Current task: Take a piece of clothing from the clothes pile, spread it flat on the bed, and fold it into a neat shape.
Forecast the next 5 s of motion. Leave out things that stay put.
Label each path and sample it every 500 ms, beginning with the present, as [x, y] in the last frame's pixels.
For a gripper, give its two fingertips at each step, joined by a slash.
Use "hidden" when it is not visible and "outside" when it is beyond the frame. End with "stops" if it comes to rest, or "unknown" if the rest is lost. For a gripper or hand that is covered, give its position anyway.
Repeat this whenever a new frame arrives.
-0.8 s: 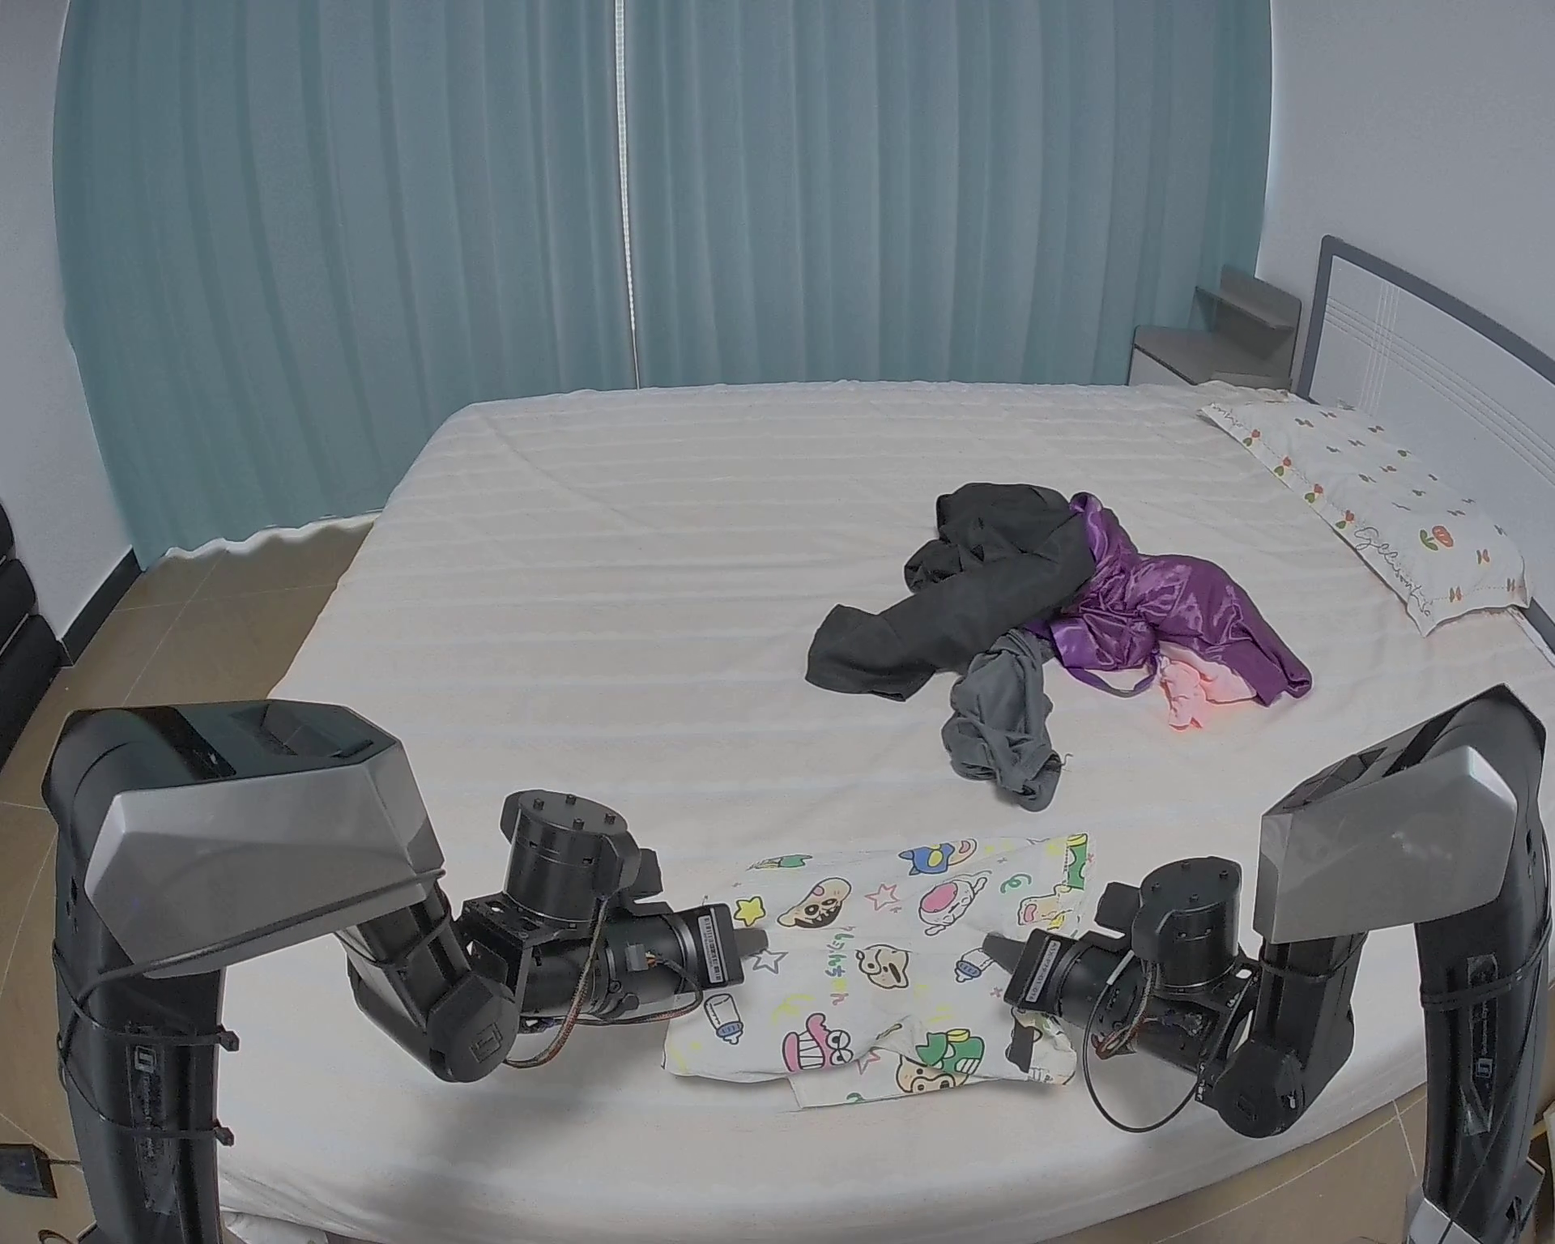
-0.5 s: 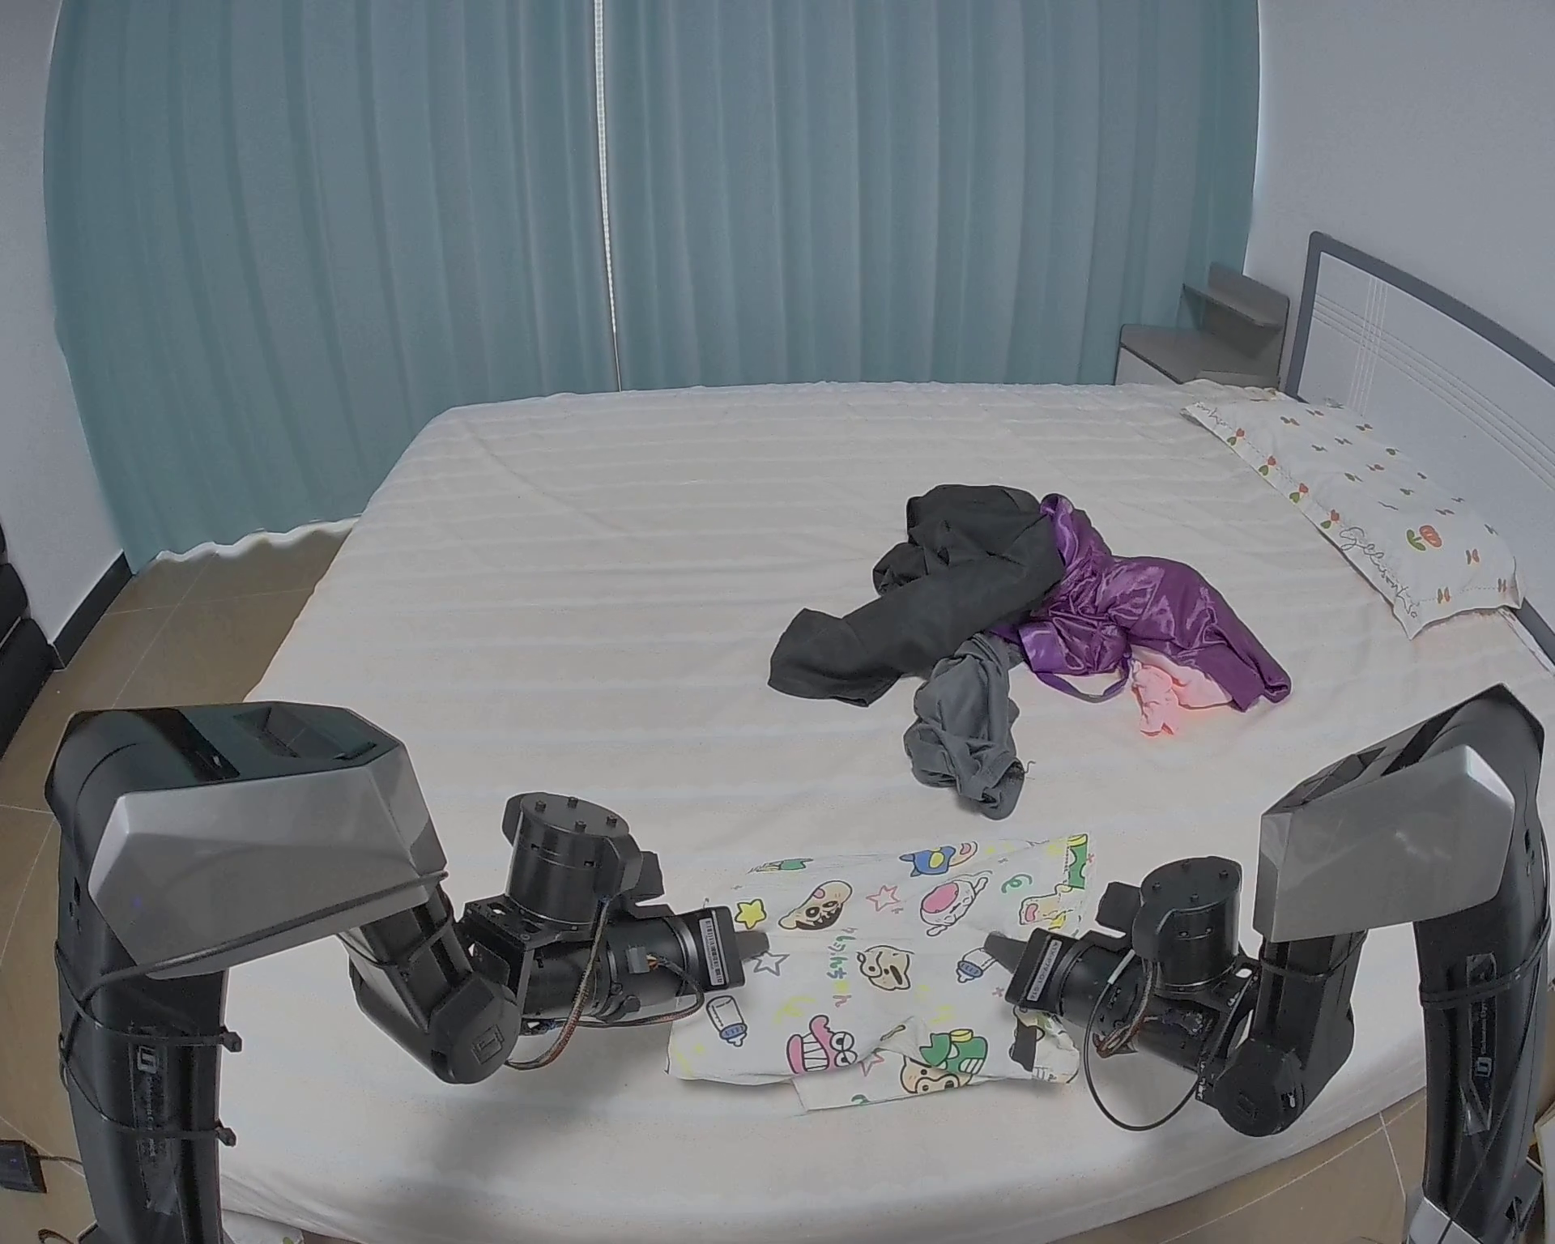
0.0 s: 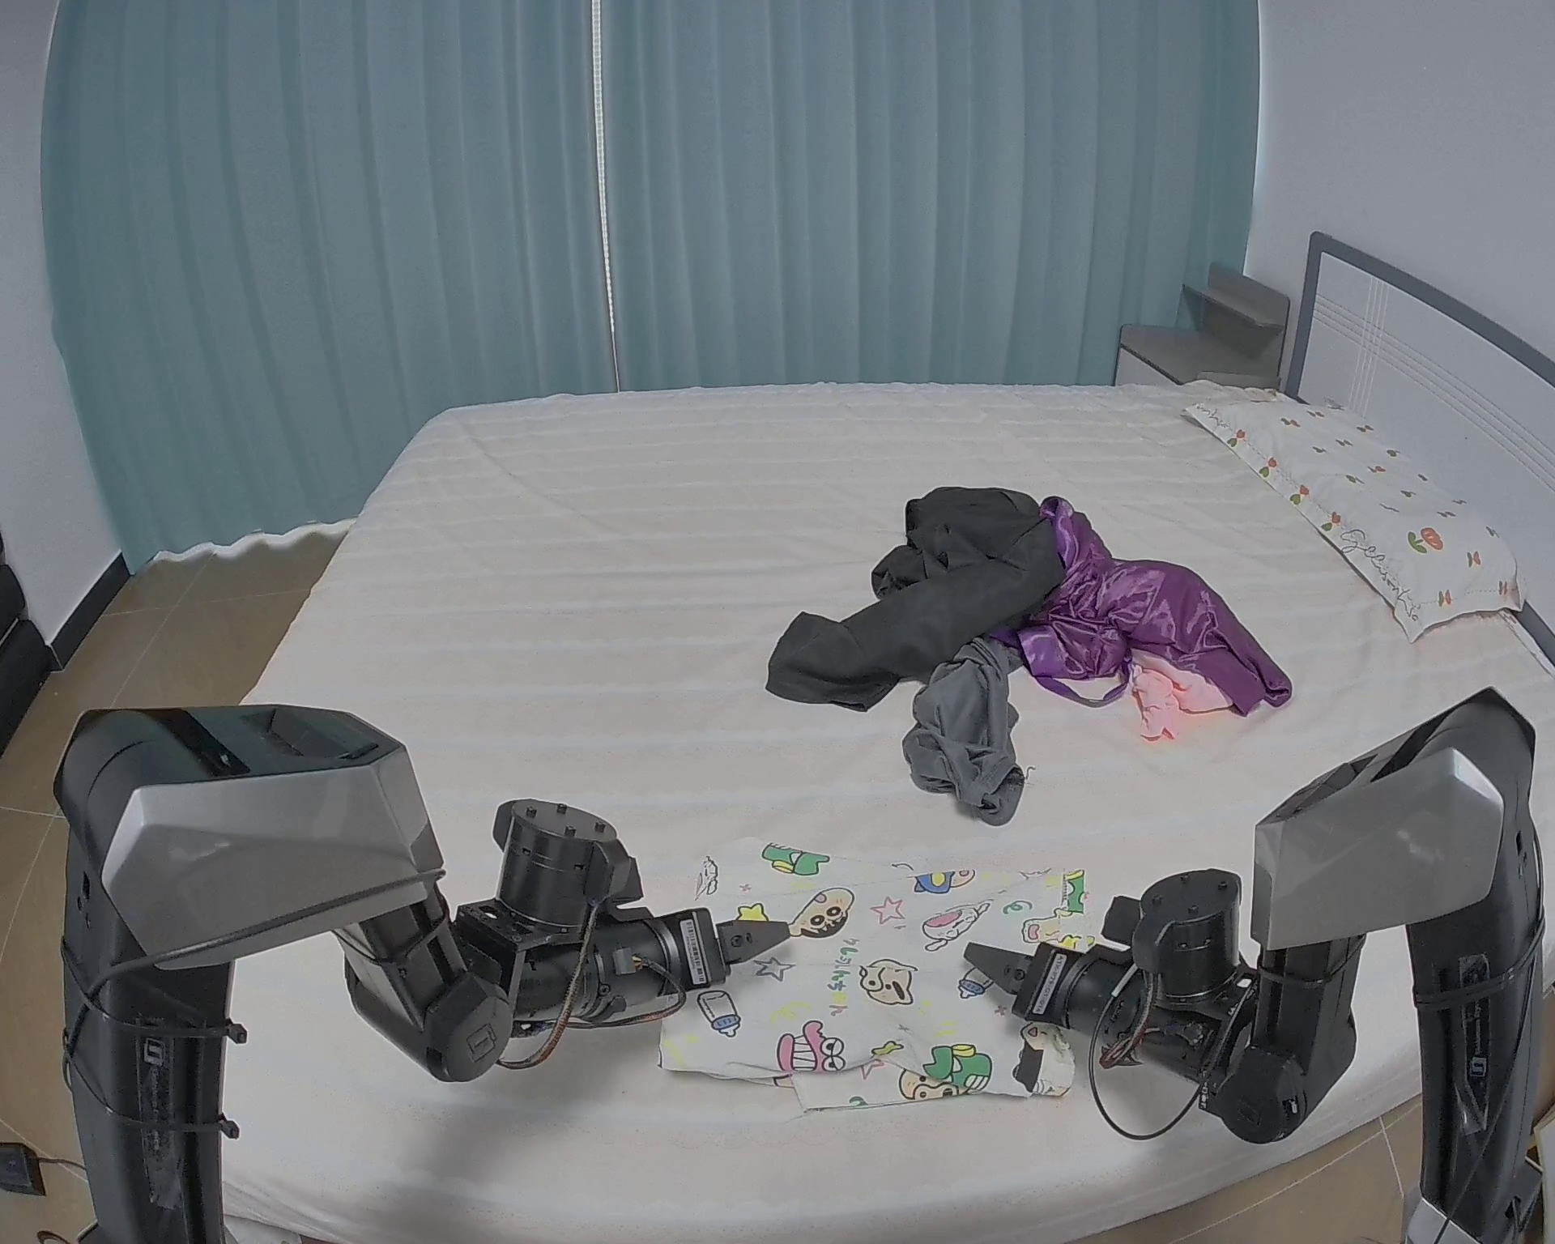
robot's left gripper: [677, 949]/[773, 927] [615, 937]/[707, 913] [606, 949]/[699, 928] [632, 921]/[721, 879] [638, 988]/[741, 1000] [623, 1013]/[727, 1026] [520, 860]/[620, 830] [323, 799]/[428, 769] [105, 872]/[204, 866] outside/[54, 978] [43, 1015]/[152, 1068]
robot's right gripper: [974, 945]/[1047, 962] [1015, 1001]/[1104, 999] [1052, 1026]/[1142, 1010] [1056, 927]/[1143, 929] [1032, 895]/[1123, 901] [1058, 844]/[1149, 859] [1170, 716]/[1259, 748] [1344, 740]/[1423, 765] [1482, 942]/[1551, 929] [1490, 1037]/outside [1488, 1022]/outside

